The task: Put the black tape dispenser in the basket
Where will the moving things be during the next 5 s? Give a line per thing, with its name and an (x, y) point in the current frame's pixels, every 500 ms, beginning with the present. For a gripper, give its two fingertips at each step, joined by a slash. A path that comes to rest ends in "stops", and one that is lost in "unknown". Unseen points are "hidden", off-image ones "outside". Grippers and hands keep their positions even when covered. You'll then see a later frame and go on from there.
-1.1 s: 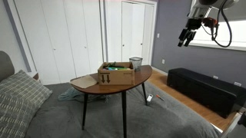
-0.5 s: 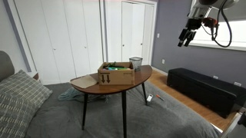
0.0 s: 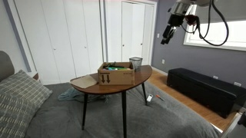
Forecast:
gripper: (167, 43)/(163, 44) (139, 44)/(138, 45) (128, 46)/(128, 47) (128, 50)/(127, 50) (121, 58)/(119, 59) (115, 60)/(113, 61) (113, 64)/(112, 63) (115, 64)/(113, 64) (114, 64)/(113, 64) (111, 64)/(110, 65) (110, 65)/(109, 65)

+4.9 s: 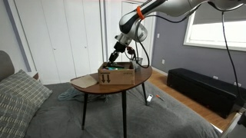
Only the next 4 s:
black and green tape dispenser: (111, 66) (111, 58) (125, 48) (139, 49) (141, 52) (139, 54) (137, 55) (135, 59) (136, 65)
gripper: (110, 65)/(109, 65) (110, 58)/(109, 58) (125, 45)/(123, 45) (140, 48)/(138, 48) (141, 52)/(140, 52) (140, 54)/(138, 55) (137, 54)/(135, 54) (134, 55)/(132, 56) (132, 50)/(127, 52)

